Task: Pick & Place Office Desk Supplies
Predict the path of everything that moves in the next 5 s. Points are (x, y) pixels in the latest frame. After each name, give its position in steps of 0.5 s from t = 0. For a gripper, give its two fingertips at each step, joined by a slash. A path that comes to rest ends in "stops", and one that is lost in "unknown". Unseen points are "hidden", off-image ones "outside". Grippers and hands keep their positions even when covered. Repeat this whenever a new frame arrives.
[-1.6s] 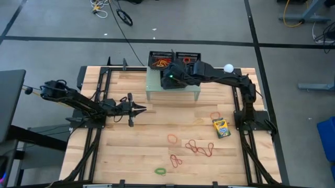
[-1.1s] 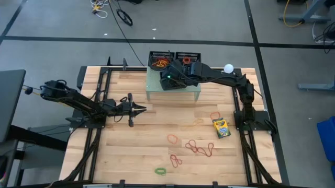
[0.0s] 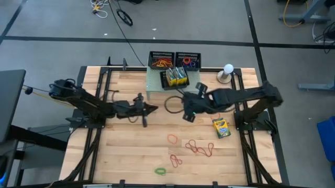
long red rubber band: (192, 146) (192, 146) (192, 146) (192, 146) (192, 146) (192, 146) (191, 146) (191, 147) (190, 147) (188, 147) (182, 148)
robot's left gripper: (158, 107)/(158, 107) (166, 92)/(166, 92) (164, 88)/(165, 88) (166, 113)/(166, 113) (167, 130)/(167, 130) (168, 132)/(168, 133) (169, 136)/(168, 140) (179, 140)/(178, 148) stops
robot's right gripper: (186, 99)/(186, 99) (188, 116)/(188, 116) (187, 119)/(187, 118) (190, 131)/(190, 130) (192, 150)/(195, 145) (192, 147)/(193, 145) (189, 146)/(189, 146) (185, 149)/(185, 149) (189, 151)/(192, 145) (188, 150)/(188, 149) (179, 147)/(179, 147)

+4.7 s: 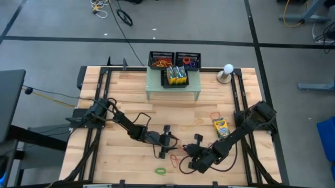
long red rubber band: (187, 148) (179, 148) (177, 146) (162, 119) (147, 75) (157, 56) (159, 54) (159, 53) (161, 57) (162, 61) (162, 62)
robot's left gripper: (179, 140)/(178, 148) (179, 142)/(178, 149) (176, 142)/(176, 142) (163, 114)/(163, 114) (149, 60)/(149, 61) (157, 50)/(157, 50) (155, 46)/(156, 47) (155, 45)/(156, 45) (155, 50)/(158, 53) (154, 51)/(158, 56) (153, 86)/(153, 86)
robot's right gripper: (184, 149)/(184, 149) (179, 147)/(179, 147) (179, 149)/(179, 146) (180, 154)/(182, 147) (180, 150)/(181, 149) (180, 149)/(180, 149) (180, 149)/(180, 149) (180, 149)/(180, 149) (180, 149)/(180, 149) (180, 148)/(180, 148) (181, 140)/(181, 140)

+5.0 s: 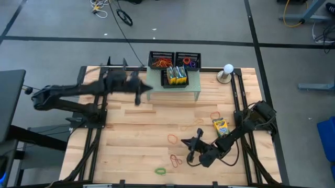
twisted red rubber band: (175, 161) (175, 161) (176, 161) (176, 161) (174, 155) (167, 128) (158, 80) (156, 56) (161, 59) (162, 61) (162, 62)
robot's left gripper: (153, 86)/(153, 86) (152, 125)/(152, 125) (169, 146)/(167, 151) (174, 152)/(172, 157) (172, 154)/(172, 154) (164, 132)/(164, 132) (153, 77)/(153, 77) (152, 55)/(152, 55) (159, 57)/(159, 57) (155, 55)/(158, 59) (150, 72)/(150, 72)

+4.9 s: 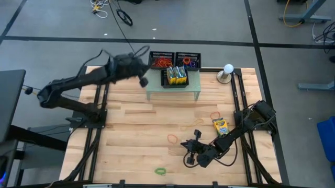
long red rubber band: hidden (206, 150) (206, 150) (206, 150) hidden hidden hidden (189, 149) (177, 142) stops
robot's left gripper: (151, 66)/(151, 66) (148, 93)/(148, 94) (146, 102)/(147, 102) (146, 102)/(147, 102) (146, 102)/(147, 102) (147, 102)/(147, 102) (147, 102)/(147, 102) (147, 102)/(147, 102) (149, 112)/(149, 112) (165, 130)/(163, 135) (176, 135)/(174, 141)
robot's right gripper: (181, 144)/(181, 143) (177, 138)/(177, 137) (175, 140)/(175, 140) (177, 144)/(177, 143) (192, 153)/(193, 149) (204, 156)/(206, 151) (202, 155)/(202, 154) (189, 149)/(189, 149) (181, 142)/(181, 142) (178, 142)/(178, 142) (178, 141)/(178, 141)

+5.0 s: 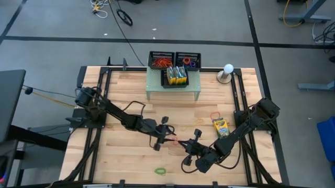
long red rubber band: (175, 141) (174, 135) (163, 109) (147, 78) (156, 62) (162, 56) (162, 62) stops
robot's left gripper: (176, 135)/(174, 141) (173, 130)/(173, 130) (160, 103)/(160, 104) (144, 69)/(144, 70) (155, 47)/(155, 47) (158, 49)/(158, 50) (150, 54)/(152, 58) (149, 78)/(149, 78) (151, 108)/(151, 108) (155, 121)/(155, 121) (157, 127)/(157, 127)
robot's right gripper: (178, 141)/(178, 141) (180, 146)/(181, 142) (178, 144)/(178, 144) (168, 144)/(168, 143) (168, 143)/(168, 142) (168, 143)/(168, 143) (168, 144)/(168, 143) (169, 146)/(169, 146) (178, 148)/(178, 148) (195, 141)/(196, 140) (208, 123)/(211, 119)

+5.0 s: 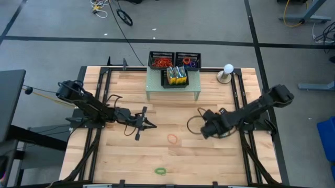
small orange rubber band: hidden hidden hidden hidden hidden hidden (187, 131) (185, 133) (184, 134) (167, 106) (160, 71)
robot's left gripper: (157, 127)/(157, 127) (157, 127)/(157, 127) (157, 127)/(157, 127) (161, 125)/(160, 130) (167, 129)/(166, 135) (167, 130)/(165, 136) (169, 130)/(167, 138) (182, 128)/(182, 137) (185, 133)/(185, 134) (172, 114)/(172, 115) (156, 61)/(156, 61)
robot's right gripper: (208, 123)/(211, 119) (208, 119)/(211, 116) (209, 118)/(211, 117) (193, 125)/(193, 125) (210, 121)/(213, 118) (209, 119)/(209, 119) (191, 130)/(191, 130) (185, 137)/(185, 137) (184, 138)/(184, 138) (185, 136)/(185, 130) (185, 132)/(185, 132)

